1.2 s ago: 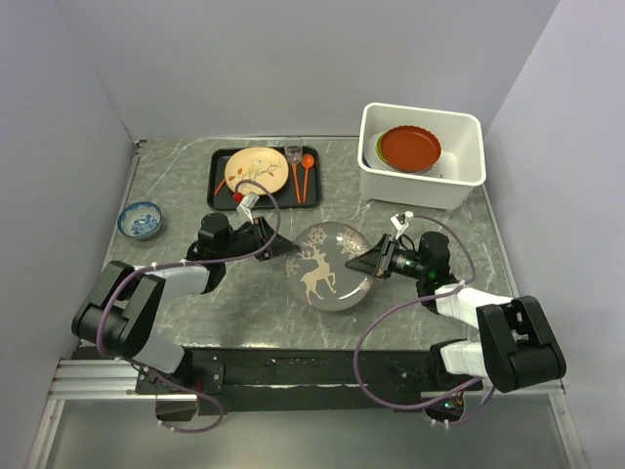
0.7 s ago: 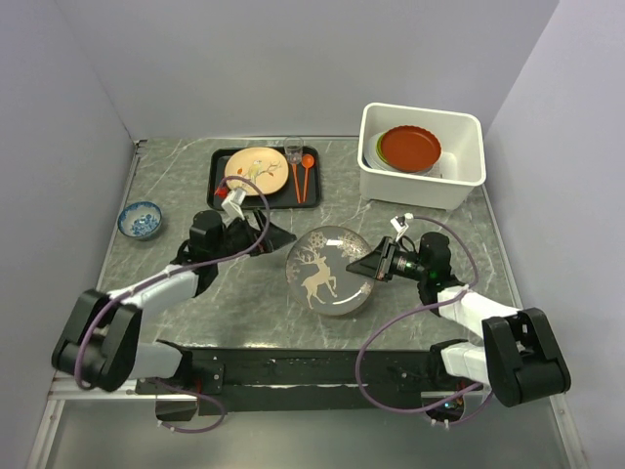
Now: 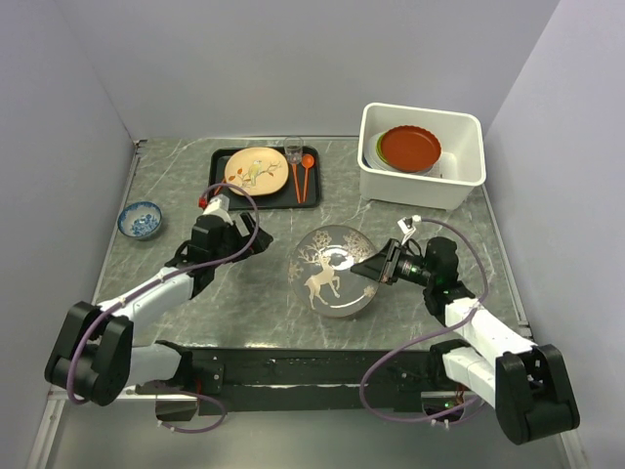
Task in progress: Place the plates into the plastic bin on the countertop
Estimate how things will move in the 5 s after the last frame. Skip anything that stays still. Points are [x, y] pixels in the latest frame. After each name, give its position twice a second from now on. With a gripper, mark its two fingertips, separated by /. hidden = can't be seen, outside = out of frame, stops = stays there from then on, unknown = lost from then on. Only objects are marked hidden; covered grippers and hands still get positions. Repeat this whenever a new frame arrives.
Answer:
grey reindeer plate: [334, 271] [334, 240] [342, 213] [351, 196] [359, 178] [369, 168] [383, 155] [397, 141] [409, 135] [414, 136] [412, 140]
robot's left gripper: [246, 246]/[271, 237] [244, 250]/[270, 241] [243, 253]/[270, 245] [246, 257]/[272, 250] stops
robot's right gripper: [351, 267]/[353, 267] [351, 234]/[352, 234] [360, 210]/[361, 212] [370, 196]/[371, 197] [377, 180]/[378, 182] [386, 171]/[387, 173] [399, 162]/[400, 164] [413, 139]/[414, 142] [423, 144]/[424, 147] [428, 138]/[430, 141] [425, 146]/[426, 149]

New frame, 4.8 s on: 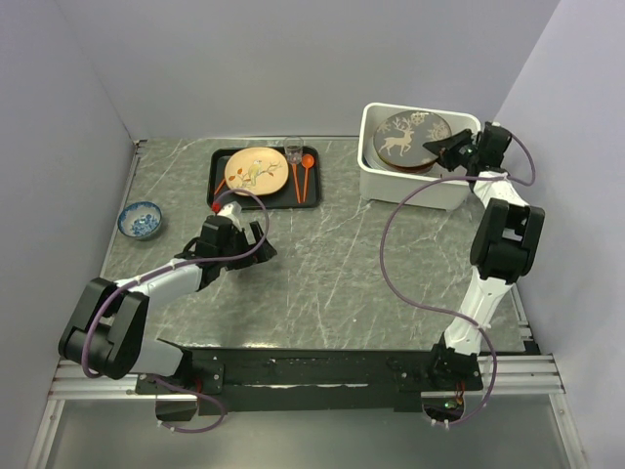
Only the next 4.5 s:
robot's left gripper: [249, 259]/[275, 252] [249, 260]/[275, 252] [249, 260]/[275, 253] [249, 260]/[275, 253] [249, 260]/[275, 253] [249, 260]/[275, 252] [249, 258]/[275, 251] [249, 247]/[275, 242] [249, 243]/[276, 238] [249, 241]/[276, 236]
robot's right gripper: [426, 145]/[426, 148] [424, 138]/[428, 152] [431, 131]/[448, 150] [427, 131]/[450, 148] [418, 144]/[442, 159] [428, 148]/[454, 164] [427, 135]/[453, 151] [385, 169]/[415, 181] [392, 207]/[423, 218] [393, 238]/[422, 249]

